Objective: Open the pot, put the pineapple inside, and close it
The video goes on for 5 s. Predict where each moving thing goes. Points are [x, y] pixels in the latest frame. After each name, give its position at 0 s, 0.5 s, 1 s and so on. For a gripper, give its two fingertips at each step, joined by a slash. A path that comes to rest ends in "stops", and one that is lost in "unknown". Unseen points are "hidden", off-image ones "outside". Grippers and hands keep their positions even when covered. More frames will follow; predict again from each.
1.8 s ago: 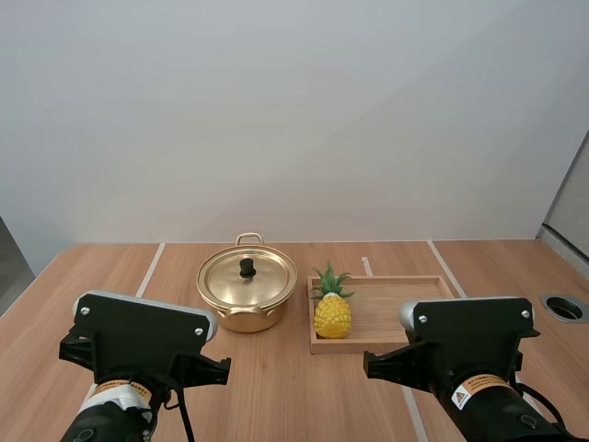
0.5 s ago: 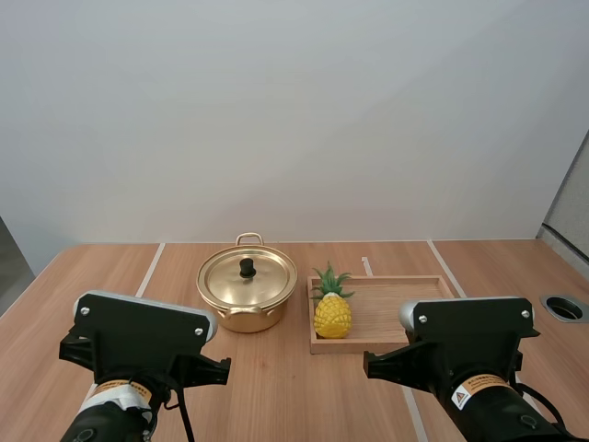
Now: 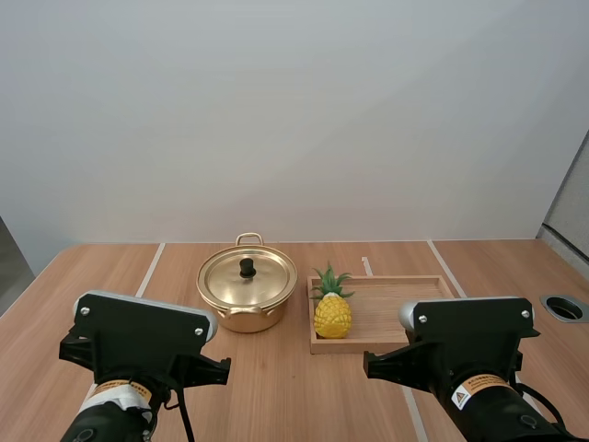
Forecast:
left gripper: [166, 308]/[173, 308] [166, 308]/[173, 308] [166, 308]/[173, 308] [166, 308]/[173, 308] [166, 308]/[173, 308] [166, 308]/[173, 308] [166, 308]/[173, 308] [166, 308]/[173, 308] [164, 296]/[171, 297] [157, 264]/[165, 266] [130, 189]/[139, 190]
right gripper: [414, 310]/[421, 310] [414, 310]/[421, 310] [414, 310]/[421, 310] [414, 310]/[421, 310] [414, 310]/[421, 310] [414, 310]/[421, 310] [414, 310]/[421, 310] [414, 310]/[421, 310] [416, 301]/[423, 301] [421, 264]/[429, 264] [438, 203]/[447, 202]

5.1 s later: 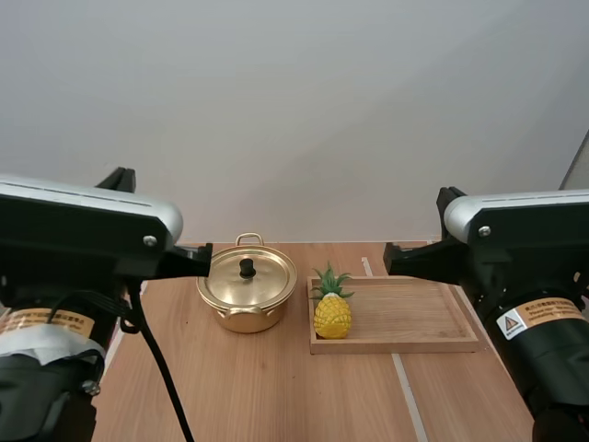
left gripper: [121, 168]/[132, 170] [74, 54]/[88, 57] outside outside outside outside [187, 81]/[204, 85] [182, 103]/[223, 112] [185, 125]/[232, 135] [197, 170]/[244, 178] [207, 215]/[251, 221]
right gripper: [443, 190]/[452, 189] [480, 86]/[492, 85] [482, 8]/[494, 7] [459, 18]/[471, 17] [456, 18]/[467, 17] [449, 37]/[461, 36] [444, 52]/[456, 51] [442, 61]/[453, 60] [439, 75]/[450, 74] [437, 80]/[448, 79] [436, 86]/[447, 85]

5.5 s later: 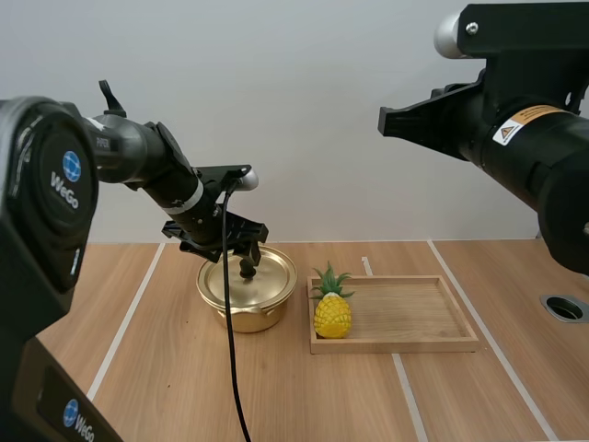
gold pot lid with black knob: [247, 276] [247, 276] [247, 276] [248, 276] [248, 276] [248, 276] [242, 242] [217, 138] [190, 68] [167, 37] [144, 6]
left gripper: [215, 258]/[256, 263] [223, 268]/[260, 272] [225, 266]/[263, 271] [228, 266]/[261, 273] [231, 265]/[259, 275] [239, 268]/[253, 273] [235, 236]/[247, 239] [207, 131]/[220, 135] [182, 67]/[196, 71] outside outside
right gripper: [435, 93]/[446, 92] [433, 99]/[445, 99] [433, 99]/[445, 99] [433, 100]/[444, 99] [433, 101]/[444, 100] [433, 101]/[444, 100] [433, 103]/[444, 103] [432, 106]/[443, 105] [431, 112]/[442, 111] [430, 115]/[441, 114] [430, 117]/[441, 116]

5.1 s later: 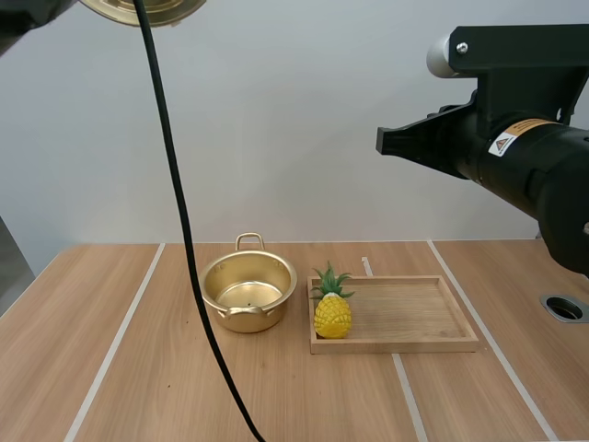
right gripper: [430, 118]/[441, 117] [418, 134]/[429, 133] [394, 168]/[403, 167] [377, 190]/[385, 189] [357, 209]/[365, 208] [353, 226]/[363, 225] [352, 232]/[367, 231] [336, 253]/[383, 241] [330, 268]/[377, 256] [318, 301]/[363, 295] [315, 310]/[358, 306]

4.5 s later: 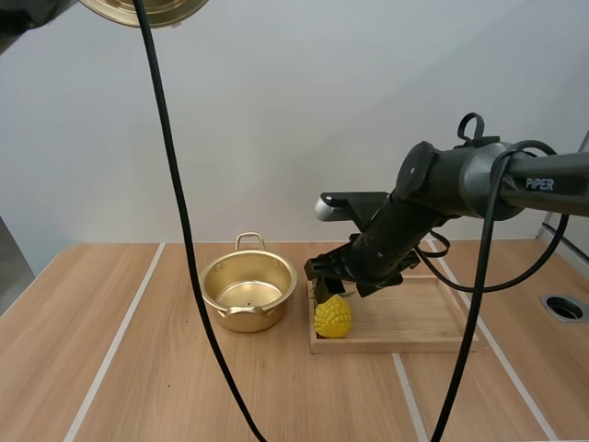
toy pineapple: [332, 306] [332, 306] [332, 306] [331, 306] [331, 306] [327, 306] [328, 306] [337, 239] [347, 172] [353, 151] [328, 163]
right gripper: [318, 301]/[363, 295] [315, 310]/[358, 306] [313, 315]/[355, 311] [311, 321]/[353, 317] [311, 329]/[354, 321] [304, 330]/[349, 318] [307, 330]/[349, 319] [317, 263]/[356, 255] [327, 197]/[363, 191] [331, 180]/[370, 175] [310, 193]/[346, 185]

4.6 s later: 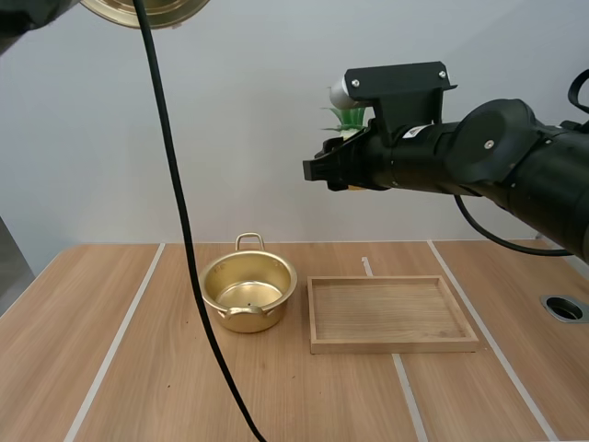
toy pineapple: [354, 146] [321, 167] [289, 191] [261, 227] [253, 249] [251, 266] [252, 276] [250, 276] [250, 278] [246, 286] [246, 289]
right gripper: [331, 177]/[371, 171] [305, 197]/[340, 188] [278, 221]/[310, 208] [253, 255]/[281, 241] [247, 275]/[273, 261] [246, 291]/[271, 277] [242, 300]/[270, 289] [237, 299]/[268, 290] [236, 299]/[268, 290] [232, 300]/[272, 289] [231, 299]/[273, 288]

